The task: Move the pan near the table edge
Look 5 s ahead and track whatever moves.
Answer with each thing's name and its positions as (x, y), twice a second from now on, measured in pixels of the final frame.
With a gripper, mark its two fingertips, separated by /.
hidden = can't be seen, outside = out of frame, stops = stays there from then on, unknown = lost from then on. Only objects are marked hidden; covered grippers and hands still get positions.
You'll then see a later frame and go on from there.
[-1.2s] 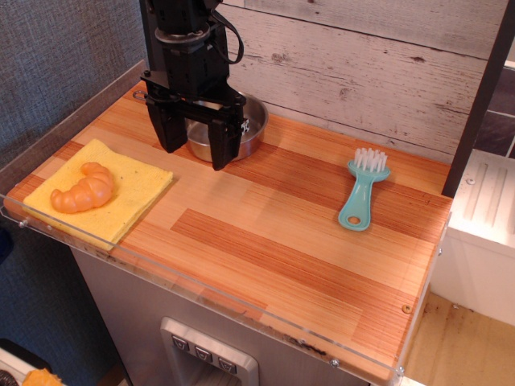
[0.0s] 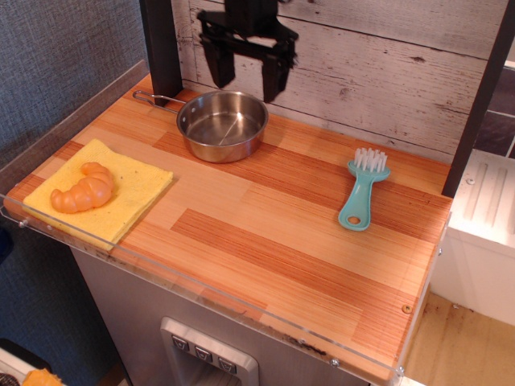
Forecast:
small steel pan: (220, 125) (220, 126) (220, 127) (221, 118) (222, 109) (223, 100) (246, 166) (257, 217) (240, 241) (240, 244) (241, 247)
black robot gripper: (224, 85)/(270, 100) (225, 111)/(268, 127) (227, 136)/(266, 154) (237, 132)/(268, 143) (248, 127)/(269, 132) (259, 123)/(270, 122) (286, 202)/(296, 200) (294, 264)/(303, 264) (272, 281)/(286, 287) (267, 263)/(291, 283) (262, 245)/(296, 280)

